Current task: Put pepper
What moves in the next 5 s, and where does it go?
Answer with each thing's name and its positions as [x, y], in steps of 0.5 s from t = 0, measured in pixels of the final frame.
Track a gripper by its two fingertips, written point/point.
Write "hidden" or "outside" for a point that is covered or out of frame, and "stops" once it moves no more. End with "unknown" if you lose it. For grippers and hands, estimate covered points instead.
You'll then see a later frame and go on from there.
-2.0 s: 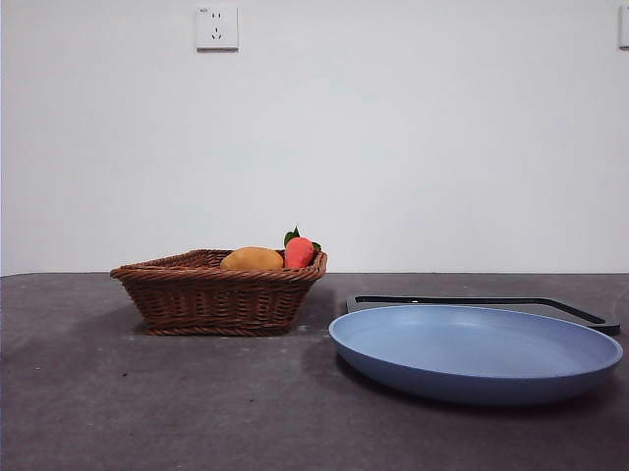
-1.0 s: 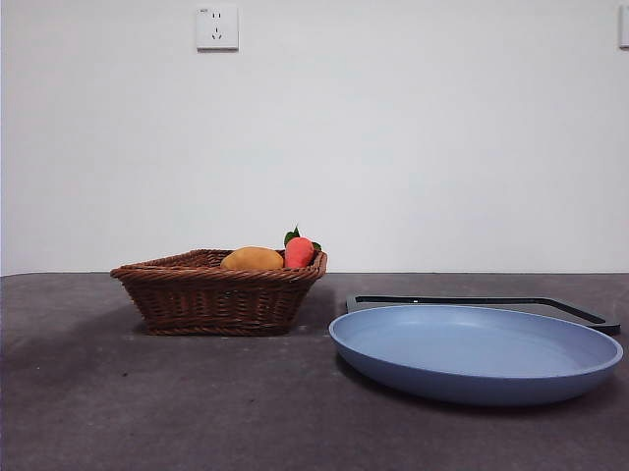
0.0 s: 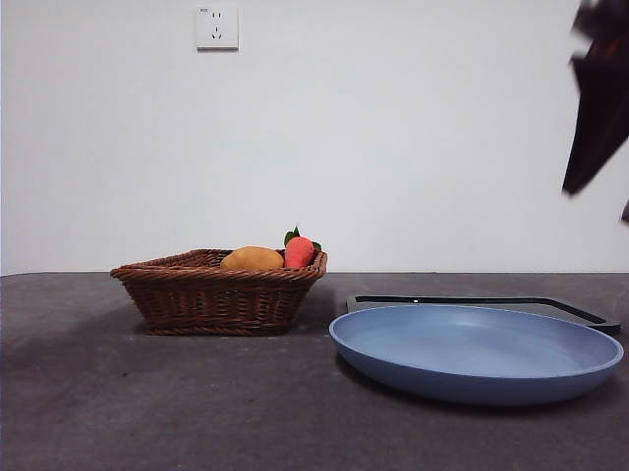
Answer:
blue plate: [476, 353] [476, 353] [476, 353] [473, 348] [508, 191] [537, 146] [544, 135] [544, 135] [539, 135] [523, 201] [496, 241]
green pepper: hidden hidden hidden hidden hidden hidden hidden hidden [228, 262] [282, 148] [412, 167]
left gripper: outside outside outside outside [160, 159]/[213, 138] [196, 256]/[245, 250] [211, 297]/[250, 296] [209, 305]/[238, 304] [211, 276]/[240, 277] [263, 155]/[296, 150] [388, 178]/[429, 173]
right gripper: [567, 194]/[624, 222] [558, 305]/[610, 321] [571, 352]/[602, 360] [568, 328]/[586, 337] [616, 183]/[627, 191] outside outside outside outside [621, 218]/[627, 227] [599, 243]/[608, 250]

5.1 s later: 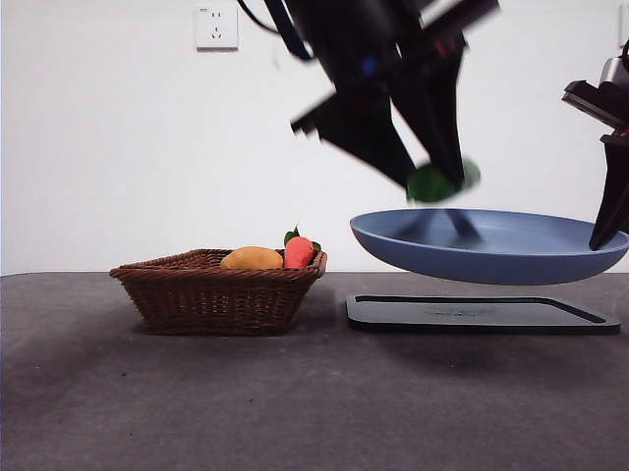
blue plate: [489, 246] [492, 253] [490, 249] [481, 243] [461, 273] [459, 297] stops
green pepper: [442, 181] [468, 223] [475, 236] [468, 233] [459, 269] [457, 293] stops
left gripper: [417, 193]/[460, 188] [438, 237]/[485, 236] [424, 189]/[479, 179] [394, 51]/[449, 21] outside outside outside outside outside outside outside
right gripper: [593, 249]/[602, 256] [595, 249]/[606, 258] [592, 245]/[603, 254] [577, 243]/[587, 249] [542, 273]/[551, 278] [536, 296]/[548, 304] [552, 193]/[584, 210] [592, 54]/[626, 74] outside outside outside

